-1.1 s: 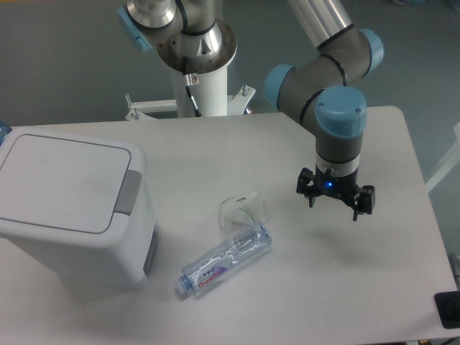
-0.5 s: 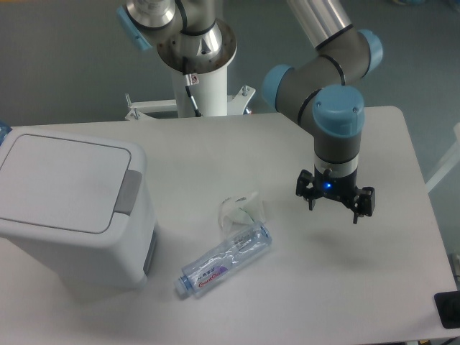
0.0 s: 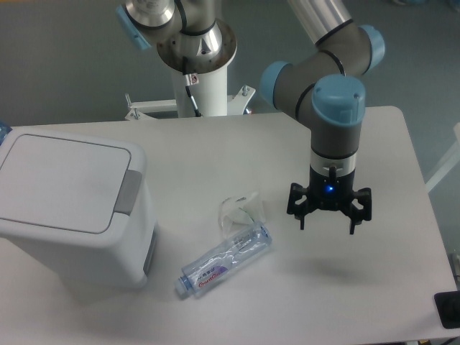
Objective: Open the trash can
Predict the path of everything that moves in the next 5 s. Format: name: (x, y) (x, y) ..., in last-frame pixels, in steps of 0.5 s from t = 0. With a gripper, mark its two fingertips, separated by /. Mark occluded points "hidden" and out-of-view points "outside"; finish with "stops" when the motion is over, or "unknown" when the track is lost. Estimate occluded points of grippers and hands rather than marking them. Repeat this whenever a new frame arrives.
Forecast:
white trash can lid: (62, 183) (62, 183) (62, 183) (62, 183) (62, 183) (62, 183) (62, 183) (41, 168) (15, 149) (7, 149) (6, 152)
gripper: (354, 227)/(309, 224) (333, 229)/(285, 230) (288, 219)/(238, 216) (243, 209)/(187, 201) (185, 211)/(129, 198) (201, 212)/(147, 204) (198, 201)/(145, 194) (194, 200)/(141, 193) (192, 203)/(140, 195) (193, 203)/(140, 195) (276, 216)/(226, 214)

